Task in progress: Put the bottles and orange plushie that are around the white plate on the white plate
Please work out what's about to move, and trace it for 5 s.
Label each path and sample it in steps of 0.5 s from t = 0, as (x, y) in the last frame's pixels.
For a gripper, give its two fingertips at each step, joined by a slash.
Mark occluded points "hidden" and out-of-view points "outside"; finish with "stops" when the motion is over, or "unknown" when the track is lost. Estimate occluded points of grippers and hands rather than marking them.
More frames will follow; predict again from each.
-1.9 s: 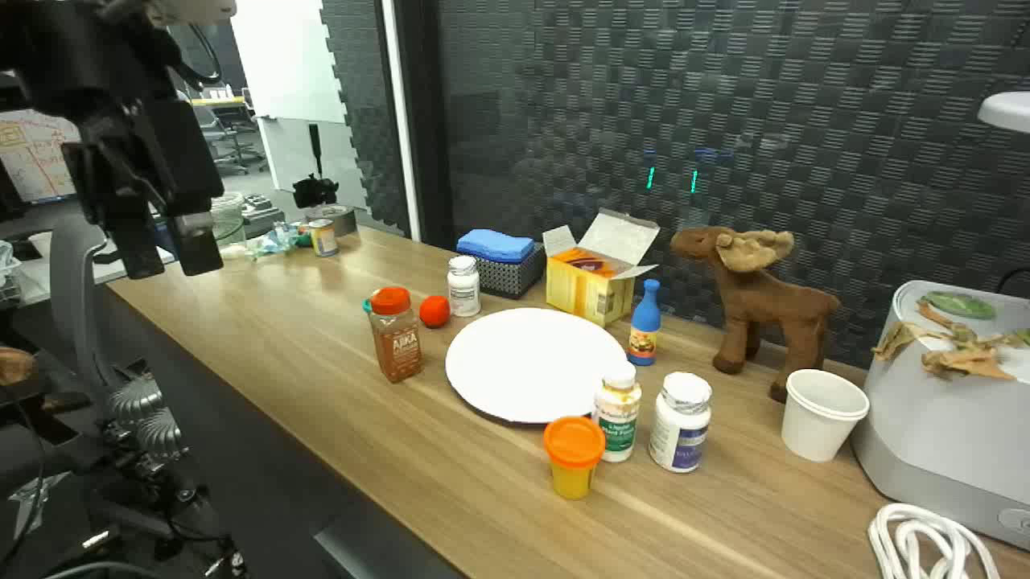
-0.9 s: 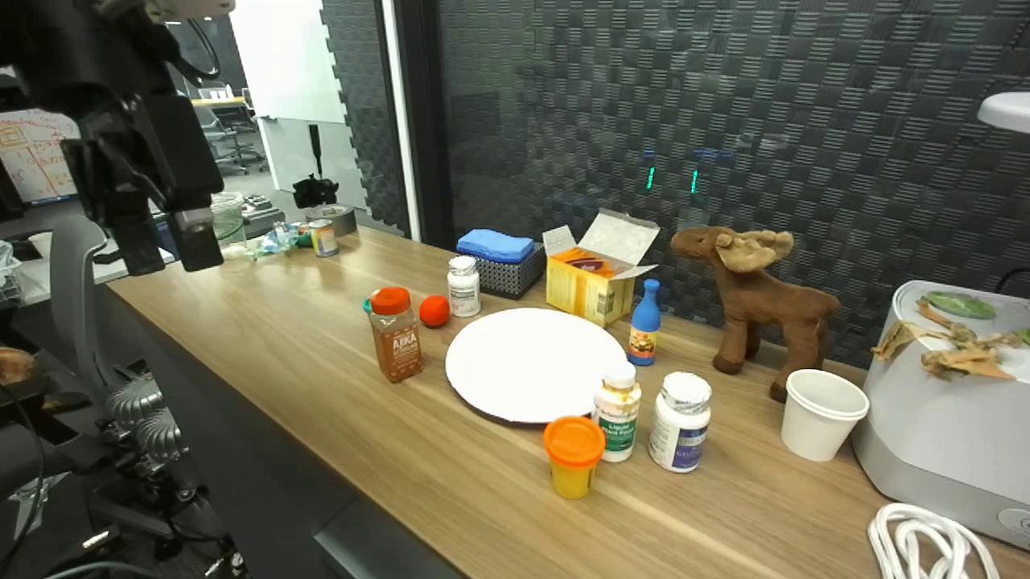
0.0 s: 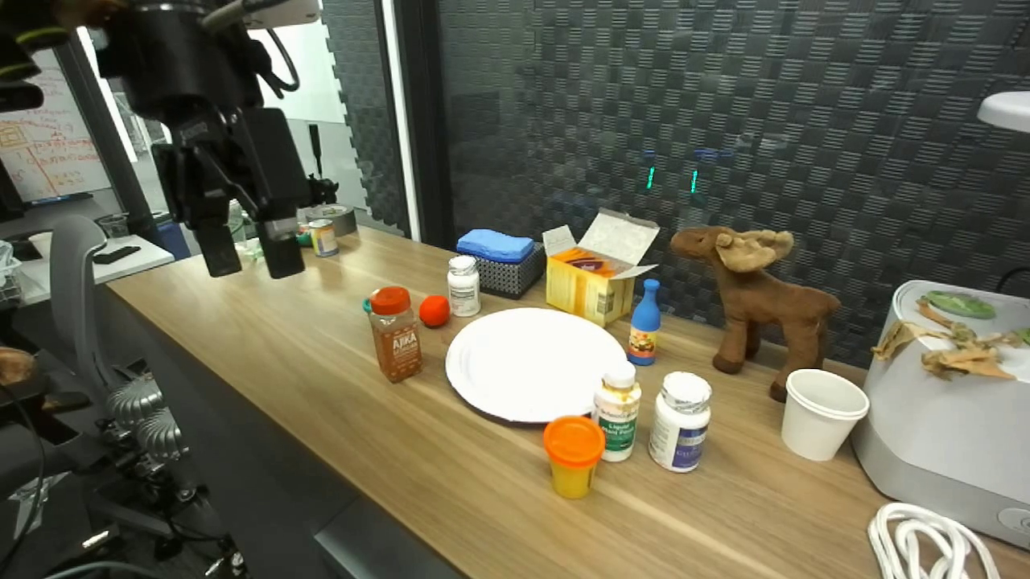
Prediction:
white bottle with green label: (615, 413) (615, 413) (614, 413) (614, 411) (613, 410) (613, 410) (613, 405) (600, 367) (567, 300) (551, 297) (540, 299)
gripper: (289, 272)/(230, 274) (367, 259)/(302, 258) (527, 259)/(454, 259) (576, 317)/(505, 302) (622, 355)/(551, 326) (638, 391)/(571, 355) (632, 397)/(598, 378) (617, 362)/(588, 349) (566, 258)/(539, 257) (552, 267)/(526, 266) (553, 281)/(528, 277)

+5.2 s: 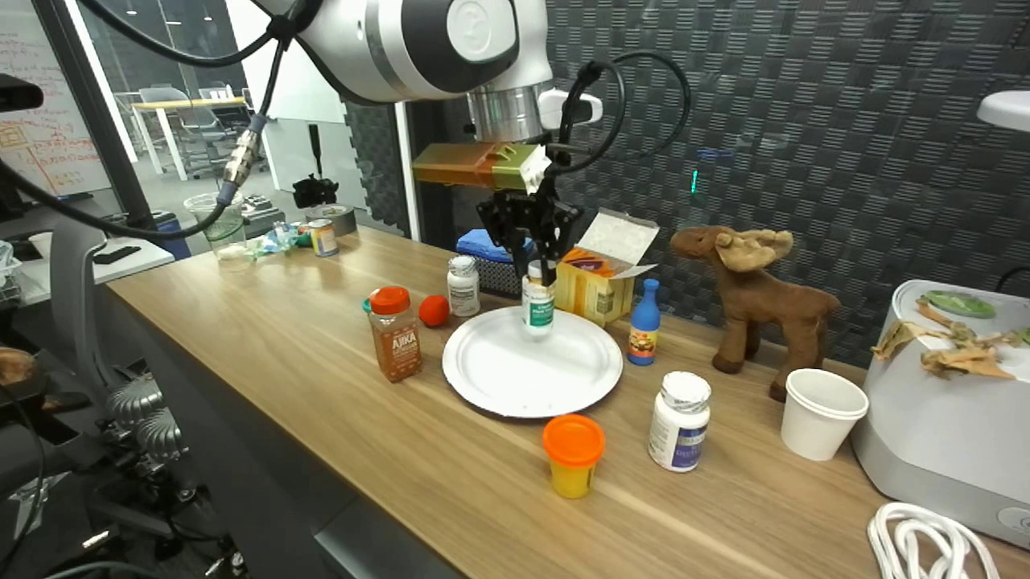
white bottle with purple label: (679, 421) (679, 421) (679, 421) (679, 421) (679, 421) (678, 421) (678, 415) (684, 364) (656, 326) (596, 298) (568, 310)
gripper: (549, 283)/(525, 278) (550, 301)/(516, 293) (596, 282)/(535, 273) (659, 319)/(589, 296) (682, 401)/(616, 352) (703, 424)/(641, 364) (691, 422)/(657, 388) (695, 396)/(665, 371) (656, 275)/(627, 266) (601, 282)/(575, 273) (577, 301)/(553, 290)

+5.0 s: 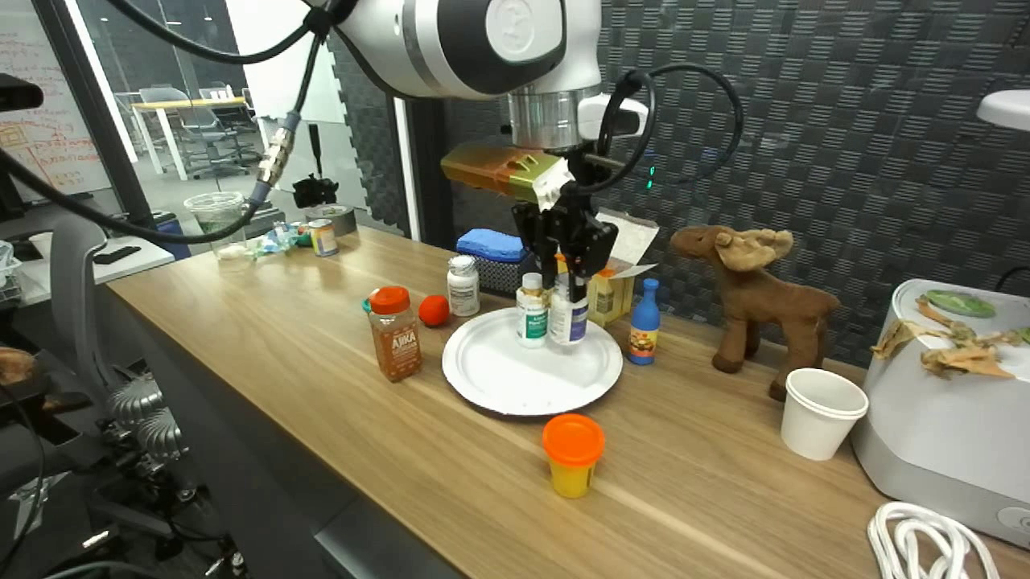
yellow tub with orange lid: (573, 455) (573, 455) (573, 455) (573, 455) (573, 455) (573, 455) (573, 455) (573, 455) (574, 456) (574, 420) (572, 341)
gripper: (577, 301)/(553, 290) (574, 313)/(549, 302) (592, 300)/(539, 278) (584, 313)/(531, 282) (564, 384)/(518, 337) (571, 427)/(527, 367) (568, 448)/(528, 378) (570, 482)/(532, 403) (572, 495)/(538, 424) (584, 479)/(560, 435) (604, 362)/(573, 337)

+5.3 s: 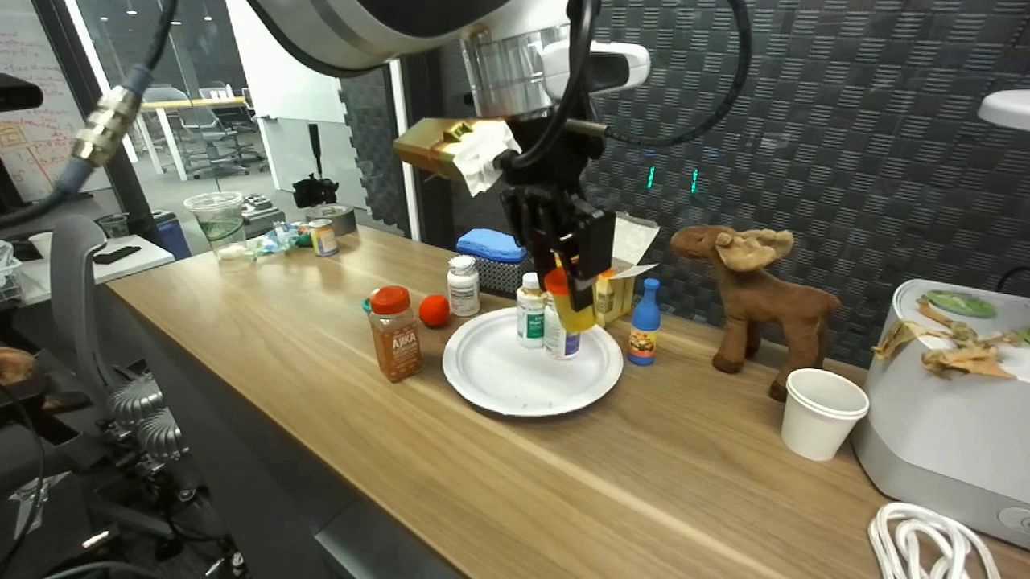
yellow tub with orange lid: (571, 299) (564, 318) (565, 336) (570, 346) stops
gripper: (583, 308)/(553, 291) (566, 335)/(537, 315) (577, 348)/(546, 330) (583, 357)/(551, 340) (604, 348)/(547, 320) (591, 300)/(530, 279) (503, 261)/(452, 244) (479, 254)/(426, 247) (498, 265)/(445, 260) stops

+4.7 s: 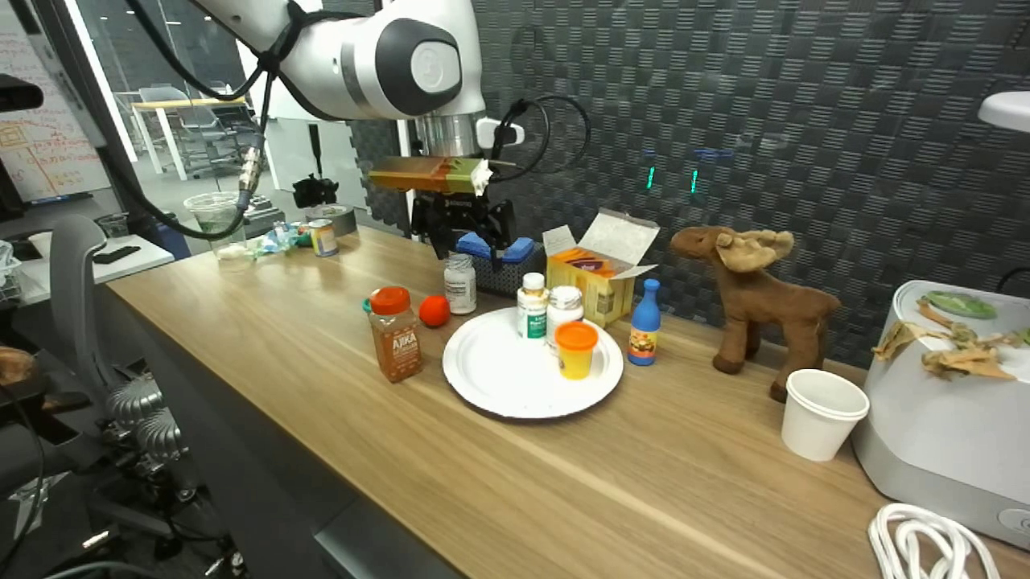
white pill bottle with grey print: (460, 285) (459, 288) (459, 288) (459, 288) (459, 288) (459, 288) (467, 273) (455, 261) (452, 299) (473, 312) (481, 327)
gripper: (496, 271)/(445, 264) (497, 262)/(447, 256) (495, 260)/(444, 254) (490, 266)/(439, 259) (479, 264)/(439, 258) (469, 270)/(445, 266) (477, 255)/(453, 252) (463, 239)/(437, 235) (460, 276)/(435, 270) (485, 292)/(461, 284) (485, 311)/(462, 302)

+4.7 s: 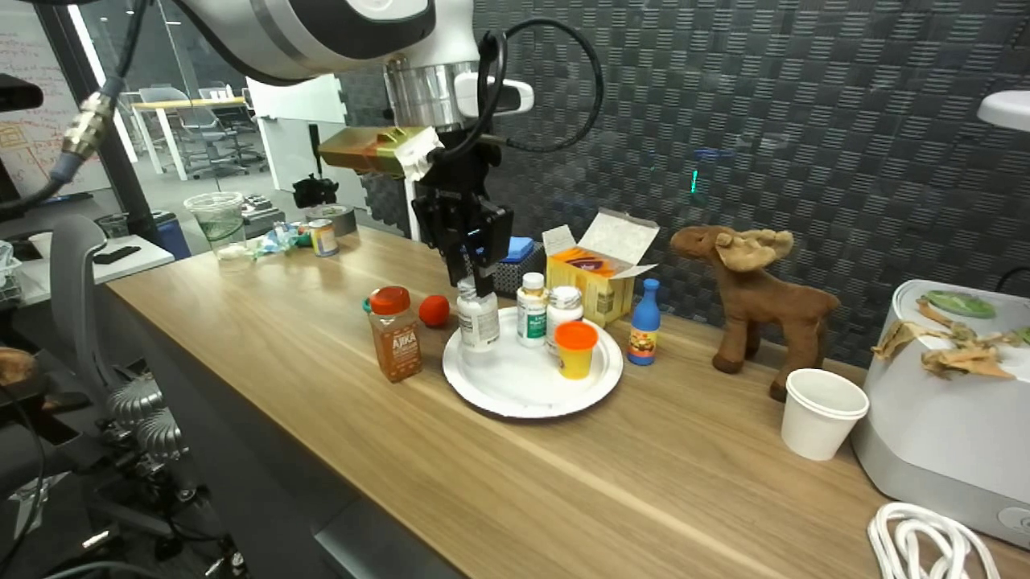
gripper: (486, 294)/(462, 285) (489, 316)/(466, 307) (502, 301)/(478, 293) (504, 295)/(473, 284) (487, 258)/(440, 248) (461, 273)/(414, 264) (466, 303)/(416, 293) (457, 291)/(407, 279) (455, 305)/(404, 292) (450, 318)/(416, 308) (452, 310)/(425, 303)

